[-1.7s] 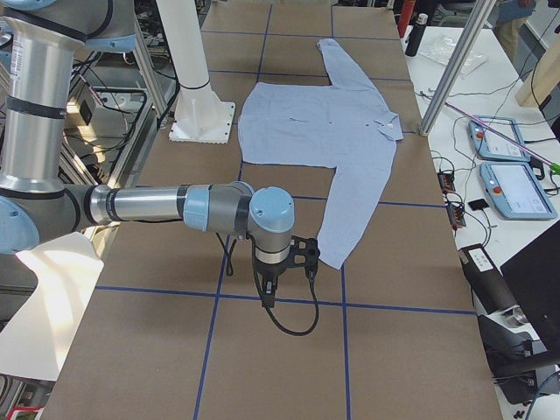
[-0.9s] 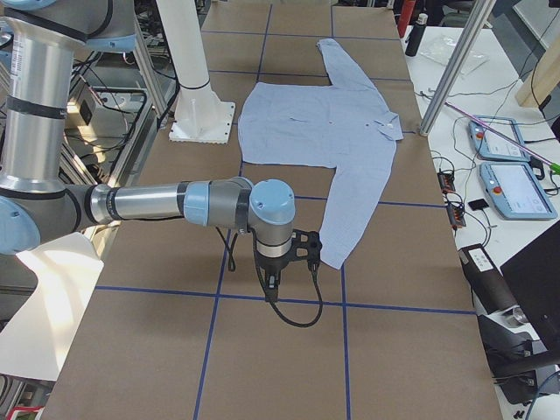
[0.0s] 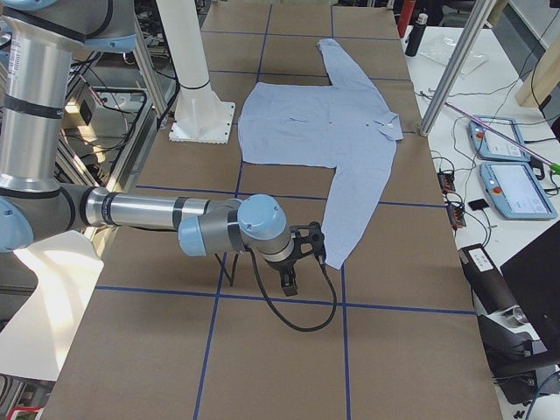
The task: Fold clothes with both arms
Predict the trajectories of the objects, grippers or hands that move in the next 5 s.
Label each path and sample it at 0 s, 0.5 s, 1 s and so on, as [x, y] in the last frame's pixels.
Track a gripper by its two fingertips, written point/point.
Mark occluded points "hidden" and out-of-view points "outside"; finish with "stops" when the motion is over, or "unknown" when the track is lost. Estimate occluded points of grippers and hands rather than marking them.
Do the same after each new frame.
robot's right gripper: [289, 255]/[294, 286] [295, 244]/[295, 274] [309, 231]/[307, 257] [315, 232]/[312, 255] [320, 237]/[317, 257] [317, 243]/[315, 259] [316, 245]/[314, 260] [317, 248]/[315, 261] [317, 252]/[316, 256] [320, 238]/[320, 238] [341, 177]/[341, 177]

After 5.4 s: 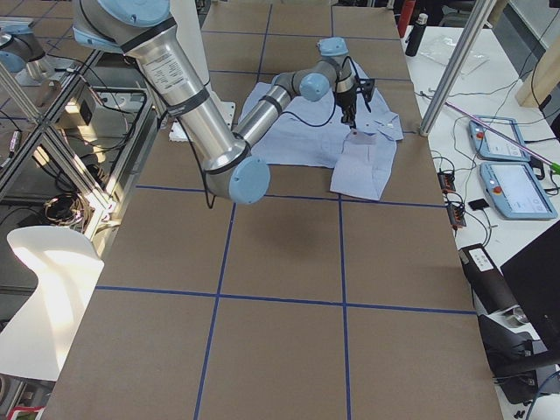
robot's left gripper: outside outside outside outside outside outside/[322, 7] [326, 24]/[320, 31] [323, 35]/[318, 42] [323, 41]/[319, 46] stops
robot's right gripper: [354, 125]/[354, 125] [361, 88]/[361, 88] [352, 70]/[352, 71] [353, 62]/[349, 71] [359, 78]/[356, 89] [360, 104]/[359, 118] [349, 144]/[354, 162] [337, 178]/[346, 201] stops

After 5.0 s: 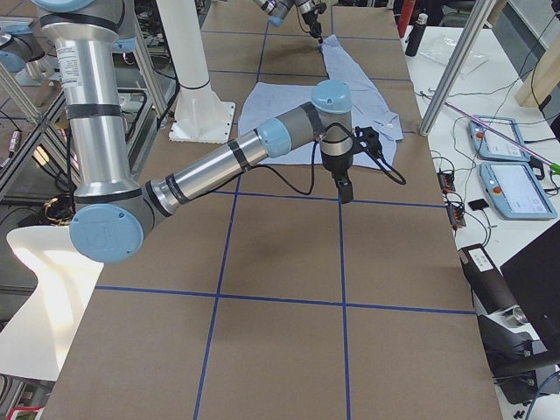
robot's left gripper: [322, 44]/[322, 45] [327, 45]/[327, 45] [342, 46]/[342, 46] [347, 71]/[347, 71] [339, 92]/[339, 93] [331, 107]/[331, 108] [319, 114]/[319, 120] [317, 100]/[310, 108] [307, 75]/[297, 82] [299, 63]/[291, 70] [285, 62]/[279, 69]
robot's right gripper: [336, 178]/[345, 202] [336, 179]/[345, 203] [336, 180]/[344, 203] [335, 181]/[343, 205] [335, 181]/[343, 205] [336, 182]/[343, 206] [336, 182]/[343, 206] [333, 166]/[336, 191] [314, 140]/[312, 162] [287, 126]/[281, 145] [267, 125]/[260, 143]

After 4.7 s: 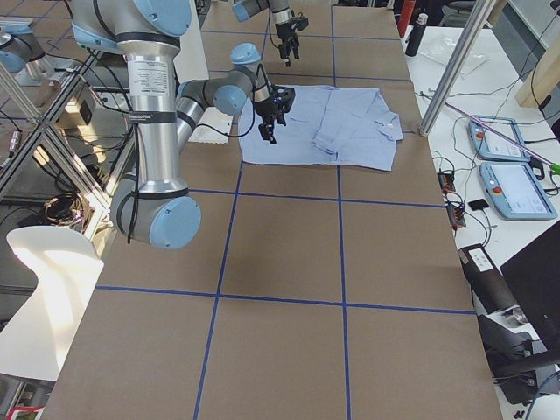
robot's left gripper: [295, 60]/[288, 67] [276, 68]/[272, 75] [267, 76]/[264, 84] [264, 79]/[262, 86] [262, 82]/[260, 87] stops
robot's right gripper: [277, 125]/[270, 143] [264, 126]/[257, 143] [263, 126]/[256, 143] [263, 126]/[256, 143] [262, 126]/[255, 143] [261, 126]/[254, 143] [260, 126]/[253, 144] [257, 127]/[250, 144] [256, 132]/[248, 149] [253, 146]/[247, 163] [251, 155]/[248, 164]

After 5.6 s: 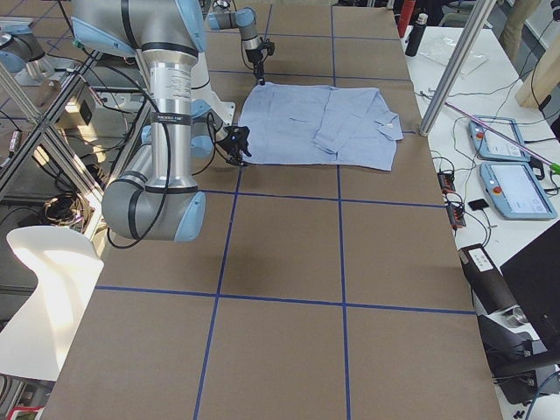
light blue shirt: [318, 126] [318, 126] [318, 125] [318, 123] [302, 115] [304, 117] [313, 122] [319, 124] [323, 124] [327, 125] [329, 126]
robot's left gripper: [263, 86]/[263, 86] [263, 85]/[263, 86] [263, 86]/[263, 86] [260, 77]/[260, 77] [244, 46]/[244, 46] [258, 53]/[258, 53] [295, 65]/[295, 66] [322, 62]/[322, 62] [341, 77]/[341, 77] [348, 80]/[348, 80] [350, 80]/[350, 81]
robot's right gripper: [250, 157]/[246, 166] [247, 158]/[244, 164] [245, 159]/[245, 159] [247, 149]/[247, 149] [235, 122]/[235, 122] [253, 115]/[253, 116] [293, 116]/[293, 117] [328, 116]/[328, 116] [355, 131]/[355, 131] [365, 150]/[365, 150] [367, 150]/[367, 150]

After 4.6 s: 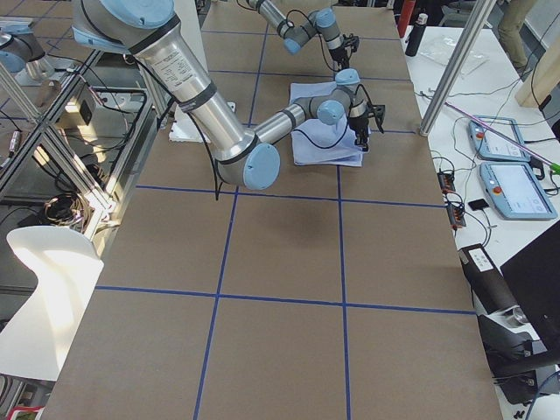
light blue shirt: [328, 125] [329, 126] [329, 126] [329, 126] [329, 126] [329, 126] [329, 126] [329, 125] [332, 125] [343, 124] [354, 123]
robot's left gripper: [349, 80]/[349, 80] [350, 80]/[350, 81] [349, 68]/[343, 74] [324, 66]/[317, 72] [305, 83]/[300, 88] [302, 85]/[298, 90] [298, 88]/[295, 92] [295, 91]/[295, 91] [306, 85]/[306, 85] [339, 80]/[339, 81] [372, 84]/[372, 84]
robot's right gripper: [365, 151]/[365, 151] [367, 149]/[367, 150] [367, 137]/[365, 149] [360, 136]/[359, 154] stops

